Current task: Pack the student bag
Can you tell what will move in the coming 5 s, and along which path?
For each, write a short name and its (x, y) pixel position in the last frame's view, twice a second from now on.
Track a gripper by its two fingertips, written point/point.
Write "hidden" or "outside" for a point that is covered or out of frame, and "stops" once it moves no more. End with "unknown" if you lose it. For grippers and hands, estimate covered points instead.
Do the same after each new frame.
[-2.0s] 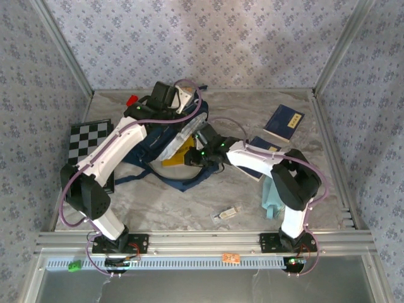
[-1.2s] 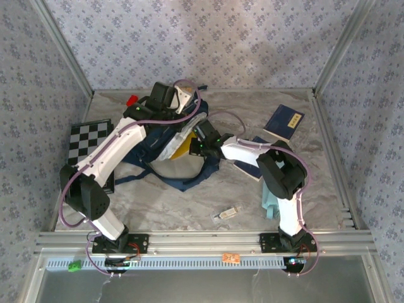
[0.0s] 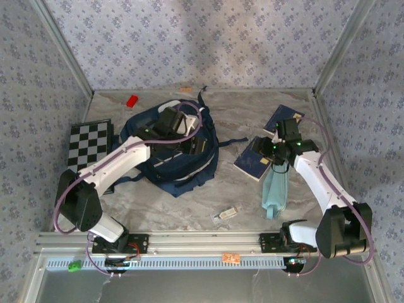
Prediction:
blue book with yellow label: (257, 158) (257, 158) (257, 158) (254, 158) (247, 158) (246, 158) (245, 158) stops
left gripper: (203, 153)/(206, 141) (237, 155)/(239, 144) (244, 155)/(246, 146) (243, 161)/(245, 152) (234, 168)/(236, 159) (238, 160)/(240, 152) (237, 162)/(239, 154) stops
right gripper: (254, 140)/(254, 152) (261, 152)/(267, 164) (261, 154)/(268, 167) (257, 151)/(264, 163) (250, 146)/(260, 158) (252, 152)/(263, 163) (253, 150)/(262, 161) (254, 148)/(261, 159) (250, 153)/(261, 164) (251, 150)/(259, 159) (252, 153)/(256, 157)

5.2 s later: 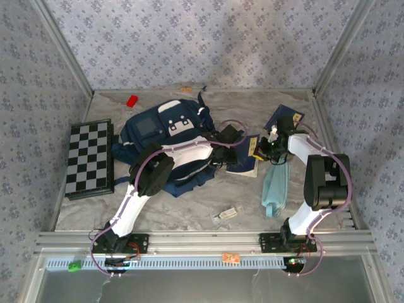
blue book with yellow label: (243, 155) (247, 144) (218, 126) (210, 118) (214, 115) (214, 115) (217, 119) (230, 126) (239, 137) (242, 141) (242, 145)
left gripper: (235, 163)/(237, 155) (226, 144)/(227, 134) (194, 138)/(204, 129) (202, 125)/(206, 121) (206, 121)/(209, 117) (206, 120)/(209, 117) (203, 129)/(205, 123) (199, 148)/(202, 138) (197, 172)/(203, 162) (196, 177)/(201, 172) (189, 169)/(192, 167)
right gripper: (253, 154)/(255, 157) (251, 138)/(253, 140) (227, 123)/(229, 126) (222, 119)/(224, 122) (217, 119)/(228, 133) (216, 121)/(227, 135) (225, 124)/(227, 127) (237, 130)/(238, 132) (245, 140)/(246, 143) (247, 145)/(249, 147) (247, 148)/(249, 151)

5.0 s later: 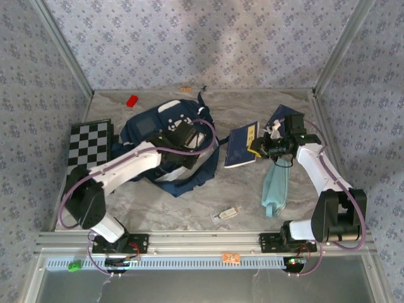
blue book with yellow label: (242, 145) (216, 158) (203, 155) (190, 152) (180, 149) (177, 145) (174, 140) hidden hidden hidden hidden
left gripper: (189, 169)/(192, 167) (177, 146)/(180, 145) (177, 145)/(180, 143) (177, 143)/(180, 141) (178, 142)/(181, 140) (179, 142)/(182, 140) (181, 143)/(184, 141) (199, 157)/(204, 149) (215, 160)/(219, 148) (229, 154)/(230, 142) (227, 154)/(229, 142)
right gripper: (247, 148)/(249, 151) (222, 159)/(223, 162) (211, 157)/(211, 164) (199, 155)/(198, 165) (192, 153)/(190, 165) (193, 151)/(191, 162) (194, 149)/(193, 159) (240, 138)/(244, 146) (267, 126)/(275, 137) (281, 114)/(293, 130) (276, 121)/(288, 133)

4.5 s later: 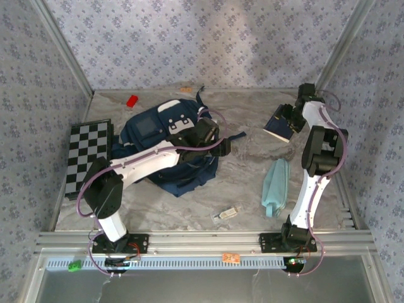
blue book with yellow label: (284, 123) (279, 123) (274, 123) (270, 127) (266, 134) (262, 141) (260, 144) (258, 142) (256, 139) (256, 137) (253, 130)
left gripper: (229, 154)/(230, 142) (227, 154)/(229, 142) (225, 154)/(227, 142) (230, 153)/(232, 142) (239, 152)/(241, 142) (248, 151)/(250, 143) (249, 151)/(251, 143) (246, 152)/(249, 144) (246, 152)/(249, 144) (243, 149)/(246, 141) (224, 137)/(228, 127)
right gripper: (281, 114)/(293, 130) (276, 121)/(288, 133) (271, 127)/(283, 136) (267, 132)/(280, 141) (265, 137)/(277, 146) (262, 143)/(275, 152) (258, 145)/(272, 155) (256, 141)/(267, 149) (258, 135)/(263, 140) (261, 136)/(263, 138) (259, 129)/(261, 132)

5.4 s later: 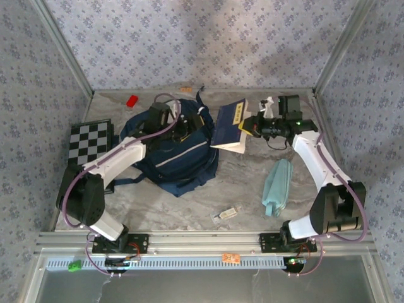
blue book with yellow label: (230, 126) (214, 124) (203, 122) (206, 119) (208, 123) (225, 129) (242, 134) (239, 140) (223, 153) (210, 152) (197, 152)
left gripper: (193, 134)/(204, 124) (195, 131)/(202, 125) (197, 128)/(200, 125) (199, 125)/(202, 122) (198, 133)/(202, 128) (197, 152)/(203, 146) (196, 172)/(204, 163) (191, 161)/(194, 159) (177, 138)/(181, 136) stops
right gripper: (239, 126)/(241, 129) (225, 128)/(232, 135) (212, 128)/(224, 140) (205, 126)/(220, 141) (213, 131)/(216, 133) (229, 136)/(231, 138) (245, 141)/(247, 144) (242, 147)/(244, 149) (226, 157)/(228, 160) (216, 158)/(217, 165) (206, 160)/(206, 170)

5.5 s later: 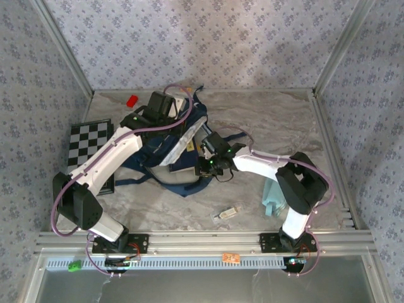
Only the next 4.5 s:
navy blue backpack: (171, 145) (172, 145) (172, 145) (172, 145) (172, 145) (173, 144) (183, 138) (196, 131) (199, 131) (202, 132)
blue book with yellow label: (184, 151) (179, 146) (175, 141) hidden hidden hidden hidden hidden hidden hidden
left gripper: (179, 136)/(182, 134) (179, 138)/(182, 136) (180, 141)/(184, 137) (179, 153)/(184, 142) (139, 162)/(150, 151) (133, 165)/(141, 155) (154, 159)/(158, 154) (177, 154)/(180, 149) (182, 156)/(186, 150) (188, 157)/(192, 150)
right gripper: (196, 161)/(195, 175) (195, 156)/(194, 168) (197, 154)/(195, 165) (203, 161)/(202, 174) (192, 170)/(191, 182) (183, 169)/(183, 181) (197, 154)/(197, 164) (216, 136)/(215, 146) (207, 144)/(207, 155) (198, 152)/(198, 164)

